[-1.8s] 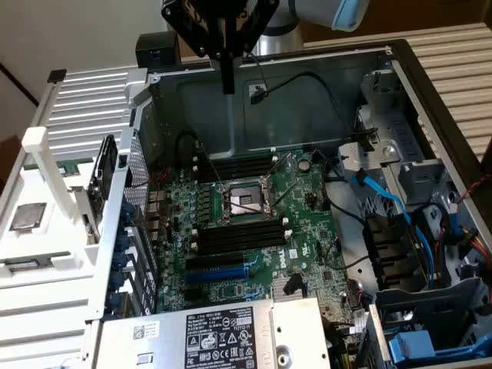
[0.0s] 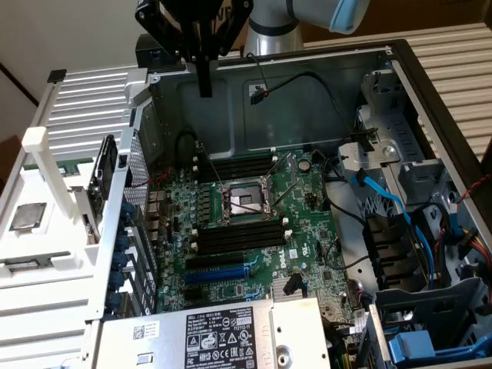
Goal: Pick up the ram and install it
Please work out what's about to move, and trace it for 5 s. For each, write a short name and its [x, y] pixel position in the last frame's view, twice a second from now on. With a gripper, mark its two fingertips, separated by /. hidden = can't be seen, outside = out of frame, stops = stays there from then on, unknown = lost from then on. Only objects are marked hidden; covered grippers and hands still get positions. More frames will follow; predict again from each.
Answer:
black robot gripper: [203, 97]/[209, 97] [180, 100]/[186, 100] [157, 103]/[164, 102] [136, 106]/[142, 105] [123, 109]/[129, 108] [108, 112]/[114, 111] [87, 116]/[93, 115] [70, 121]/[76, 120] [54, 126]/[60, 125] [37, 131]/[43, 130] [20, 135]/[26, 134]

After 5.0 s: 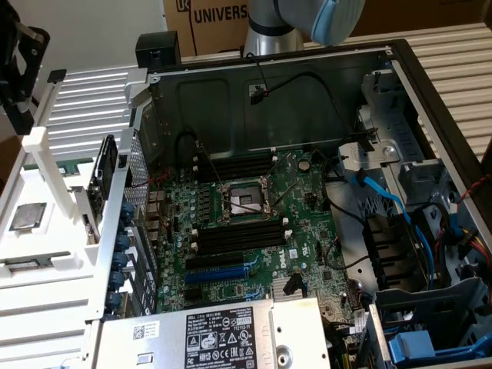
black robot gripper: [20, 135]/[26, 134] [8, 137]/[14, 137] outside outside outside outside outside outside outside outside outside

